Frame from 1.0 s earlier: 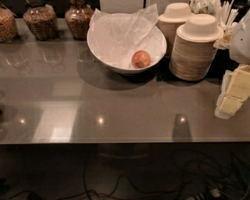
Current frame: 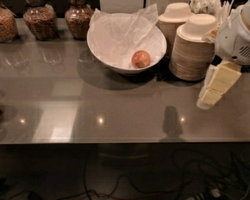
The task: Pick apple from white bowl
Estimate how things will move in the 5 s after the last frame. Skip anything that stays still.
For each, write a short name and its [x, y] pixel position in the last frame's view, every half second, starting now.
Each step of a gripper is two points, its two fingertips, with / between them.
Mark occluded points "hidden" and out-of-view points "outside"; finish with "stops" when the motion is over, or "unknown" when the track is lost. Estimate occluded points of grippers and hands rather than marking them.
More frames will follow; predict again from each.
robot gripper: [204, 107]/[202, 102] [183, 92]/[182, 87] [162, 77]/[162, 72] [147, 67]/[148, 62] [144, 67]/[145, 61] [141, 66]/[142, 60] [138, 62]/[139, 56] [136, 64]/[138, 56] [135, 66]/[137, 56] [135, 68]/[138, 57] [136, 69]/[139, 57]

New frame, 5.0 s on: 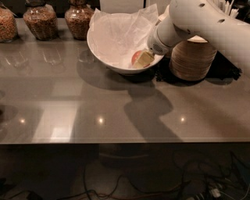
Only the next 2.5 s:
red apple: [141, 59] [141, 60] [142, 60] [141, 60] [143, 54] [144, 48]
robot gripper: [136, 69]/[139, 57] [137, 70]/[139, 58] [138, 70]/[140, 58] [138, 70]/[140, 58] [139, 65]/[142, 52] [141, 60]/[143, 46]

